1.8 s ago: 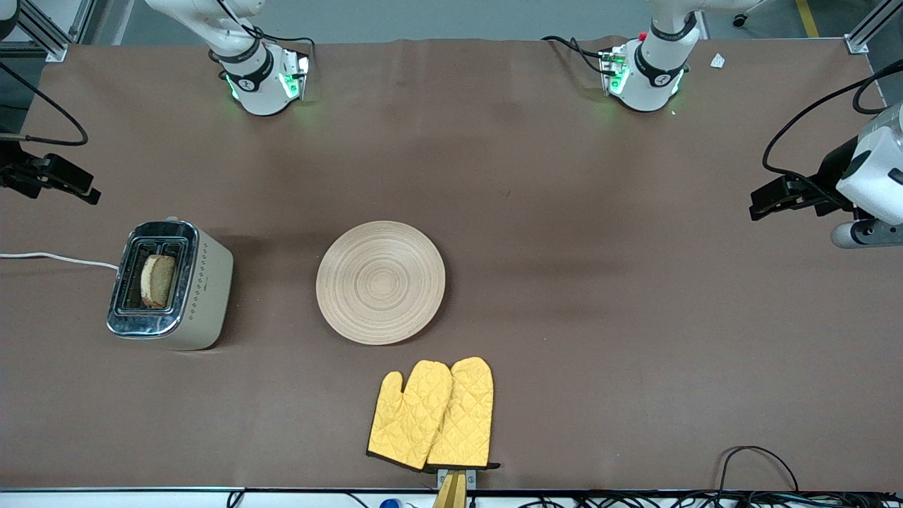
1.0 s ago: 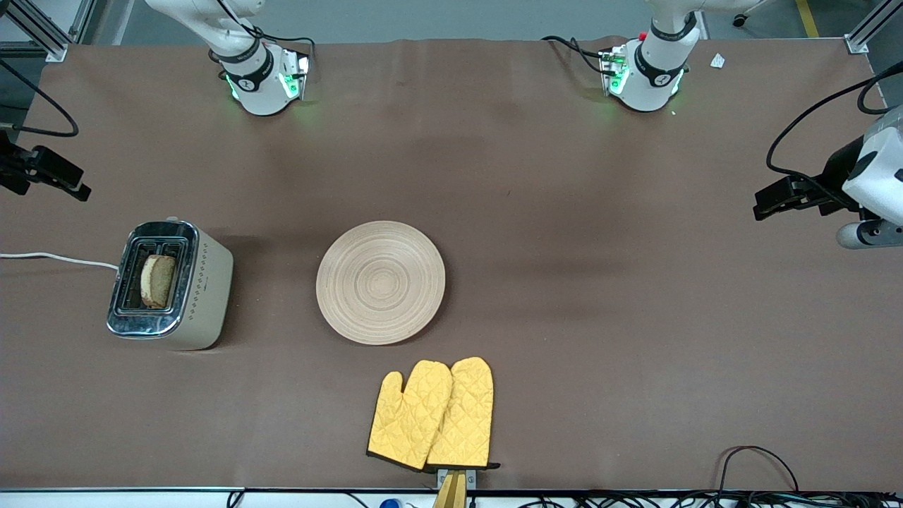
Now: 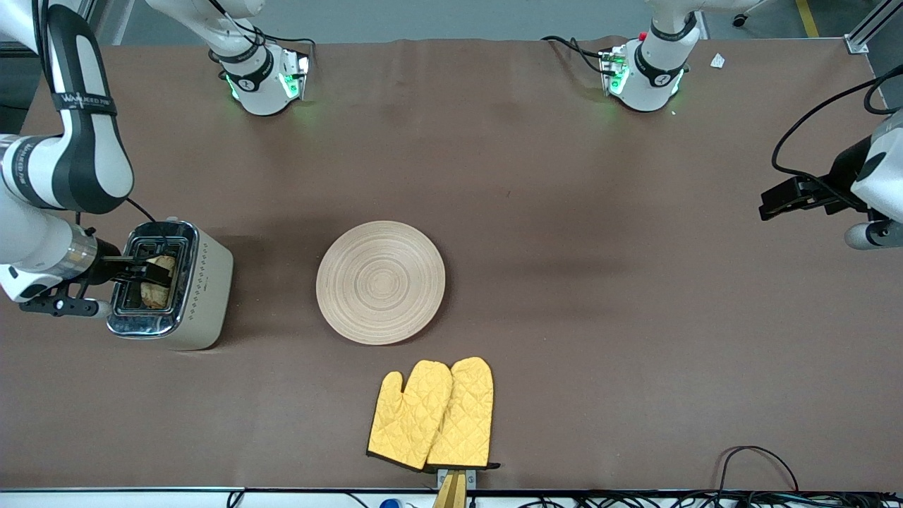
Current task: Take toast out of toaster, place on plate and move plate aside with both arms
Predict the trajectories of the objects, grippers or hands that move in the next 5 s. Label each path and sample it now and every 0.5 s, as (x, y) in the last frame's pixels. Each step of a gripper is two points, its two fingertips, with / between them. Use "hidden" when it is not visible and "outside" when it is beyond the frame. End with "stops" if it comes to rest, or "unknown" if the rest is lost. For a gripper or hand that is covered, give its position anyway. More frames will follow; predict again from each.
slice of toast: (159, 281) (152, 268) (144, 256) (225, 268) (309, 285) (355, 299) (376, 305) stops
robot's left gripper: (764, 215)/(823, 210) (769, 216)/(828, 210) (773, 212)/(830, 205) (761, 210)/(816, 204) (664, 251)/(701, 247) (595, 262)/(623, 258) (532, 283)/(558, 279) (485, 275)/(507, 274) (441, 268)/(466, 268) (437, 277)/(460, 274) (422, 280)/(444, 277)
robot's right gripper: (127, 279)/(166, 282) (148, 278)/(155, 278) (95, 247)/(99, 248) (227, 258)/(231, 259) (306, 279)/(309, 280) (363, 288)/(370, 292) (360, 290)/(390, 309) (220, 301)/(266, 316) (93, 272)/(143, 287) (28, 220)/(83, 229) (32, 188)/(87, 195)

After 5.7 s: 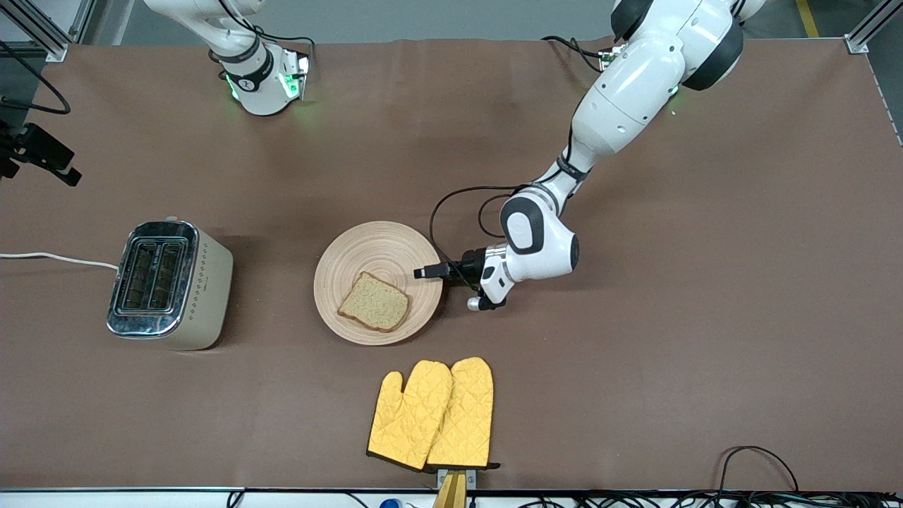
slice of toast: (374, 302) (374, 302) (372, 307) (385, 314) (412, 313) (473, 307) (547, 301) (615, 300) (666, 300) stops
round wooden plate: (378, 282) (378, 282) (375, 285) (389, 293) (417, 293) (481, 287) (557, 281) (623, 280) (673, 280) (669, 284) (667, 285)
robot's left gripper: (414, 275)/(435, 273) (417, 275)/(429, 274) (418, 276)/(421, 276) (430, 285)/(433, 285) (459, 289)/(462, 289) (522, 291)/(523, 291) (605, 284)/(606, 285) (682, 275)/(683, 276) (717, 278)/(717, 279) (712, 280)/(712, 281) (710, 281)/(710, 282)

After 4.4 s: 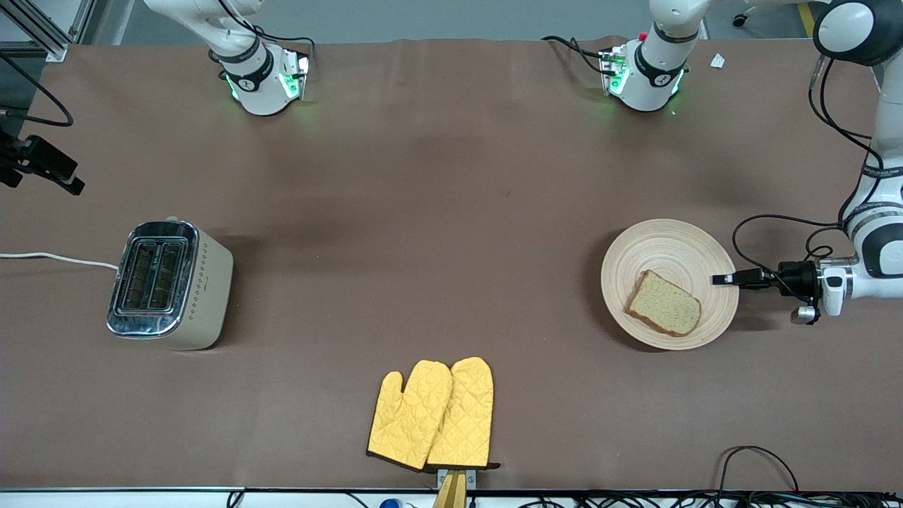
robot's left gripper: (713, 281)/(713, 281) (711, 282)/(711, 282) (707, 282)/(707, 282) (706, 281)/(706, 283) (720, 279)/(725, 286) (731, 289)/(751, 298) (753, 300)/(789, 310) (771, 268)/(823, 276) (752, 205)/(811, 217) (721, 208)/(782, 214) (749, 215)/(810, 212)

